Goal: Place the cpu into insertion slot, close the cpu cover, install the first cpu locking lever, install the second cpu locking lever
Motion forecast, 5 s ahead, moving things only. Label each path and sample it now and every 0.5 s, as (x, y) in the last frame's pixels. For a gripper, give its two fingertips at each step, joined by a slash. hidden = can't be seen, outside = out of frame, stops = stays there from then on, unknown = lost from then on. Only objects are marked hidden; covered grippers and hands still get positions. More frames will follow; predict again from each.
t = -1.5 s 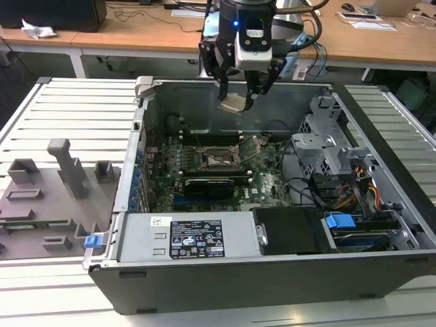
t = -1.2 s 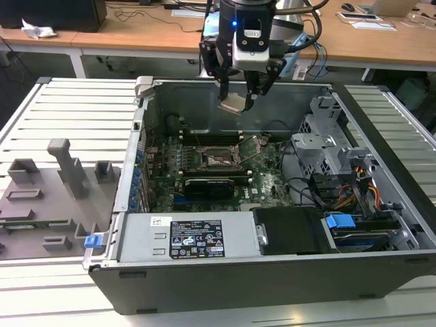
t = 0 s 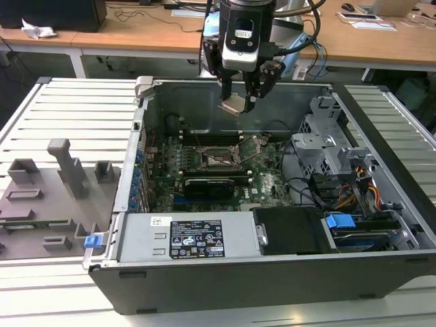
silver square CPU: (234, 105) (234, 105) (234, 106) (234, 106) (234, 108) (234, 111) (233, 113) (233, 115) (233, 116) (232, 118) (231, 120)
gripper: (246, 112)/(227, 102) (247, 113)/(228, 102) (246, 114)/(229, 102) (246, 114)/(230, 102) (246, 115)/(231, 103) (246, 120)/(230, 107) (245, 122)/(231, 109) (245, 124)/(232, 111) (243, 125)/(231, 112) stops

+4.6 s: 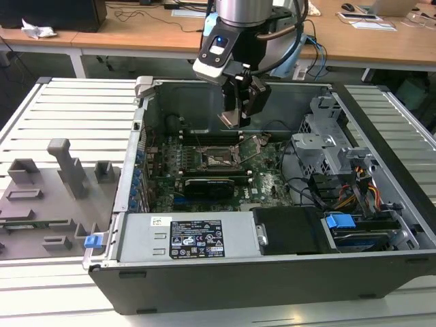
silver square CPU: (232, 119) (231, 120) (231, 121) (230, 123) (229, 125) (228, 129) (228, 130) (227, 132) (227, 134) stops
gripper: (242, 127)/(230, 114) (242, 129)/(231, 115) (241, 130)/(231, 116) (240, 132)/(230, 118) (239, 135)/(231, 121) (237, 138)/(230, 124) (236, 141)/(230, 126) (235, 143)/(231, 128) (234, 144)/(231, 129) stops

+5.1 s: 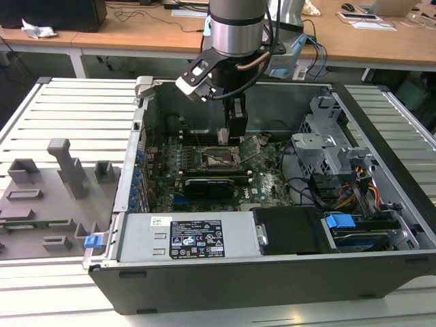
silver square CPU: (226, 136) (225, 141) (224, 144) (224, 145) (224, 145) (224, 146) stops
gripper: (233, 147)/(230, 132) (231, 151)/(229, 136) (230, 154)/(228, 140) (229, 155)/(227, 141) stops

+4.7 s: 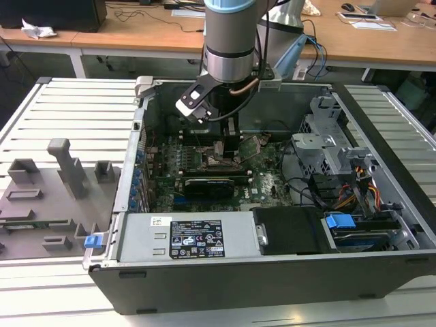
silver square CPU: (223, 148) (222, 149) (220, 150) (219, 151) (219, 153) (219, 154) stops
gripper: (228, 158)/(226, 144) (226, 158)/(224, 144) (224, 159)/(222, 145) (222, 161)/(220, 147) (220, 162)/(218, 148) (220, 163)/(219, 149) stops

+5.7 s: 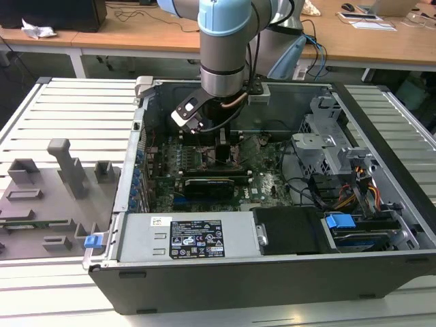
gripper: (221, 166)/(219, 150) (220, 161)/(220, 152) (220, 156)/(220, 156) (220, 156)/(220, 155) (220, 155)/(220, 155) (220, 154)/(220, 154) (220, 154)/(220, 154) stops

